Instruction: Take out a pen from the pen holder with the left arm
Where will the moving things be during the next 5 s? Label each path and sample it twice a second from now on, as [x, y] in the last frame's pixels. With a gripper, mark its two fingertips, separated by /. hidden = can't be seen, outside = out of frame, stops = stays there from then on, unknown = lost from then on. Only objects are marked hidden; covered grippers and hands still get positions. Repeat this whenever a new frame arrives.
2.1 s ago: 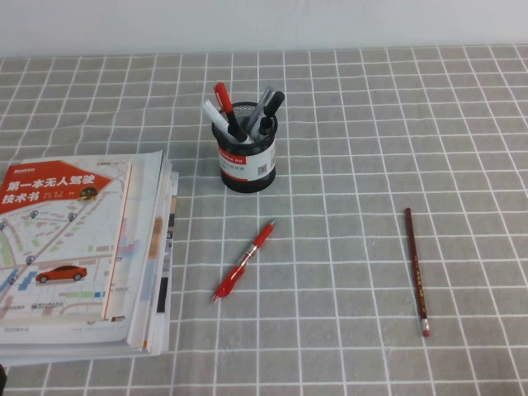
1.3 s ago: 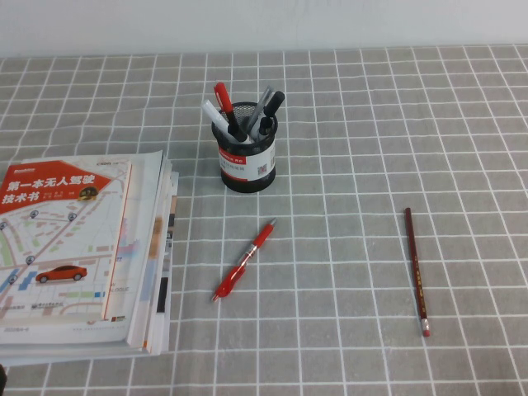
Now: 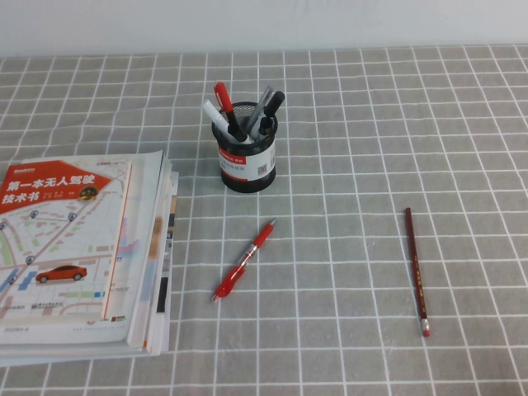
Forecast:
white marker pen: [231, 134] [231, 134] [231, 134] [231, 134] [231, 135] [232, 135] [232, 135] [231, 130] [225, 82] [217, 23] [250, 101]
black robot gripper: outside outside [145, 132]/[137, 121] [194, 118]/[188, 104] [212, 102]/[211, 86] [215, 108]/[217, 93] [216, 111]/[221, 97] [214, 101]/[220, 88] outside outside [261, 104]/[266, 92]

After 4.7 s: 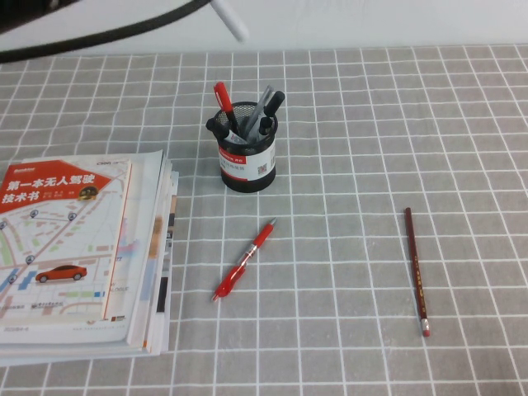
white marker pen: [214, 0] [274, 168] [392, 288] [405, 265] [396, 271] [387, 263] [394, 262] stops
black robot gripper: outside [261, 104]/[266, 92] [393, 229]/[396, 216] [405, 209]/[409, 175] [396, 218]/[403, 181] [391, 209]/[400, 177] [388, 207]/[397, 178] [374, 168]/[386, 150] [295, 137]/[290, 93] [182, 269]/[181, 178] [155, 361]/[158, 266]

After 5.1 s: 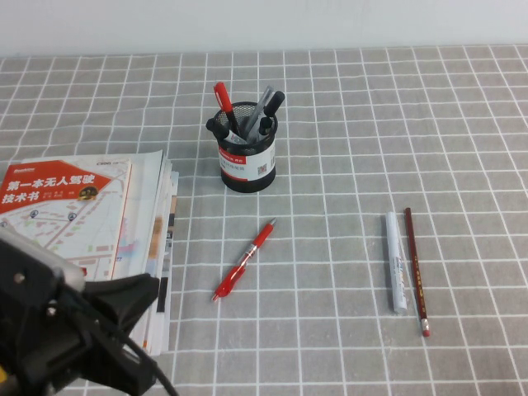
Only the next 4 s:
black robot gripper: [154, 375]/[158, 282] [112, 390]/[130, 317] [41, 394]/[64, 345] outside outside outside outside outside outside

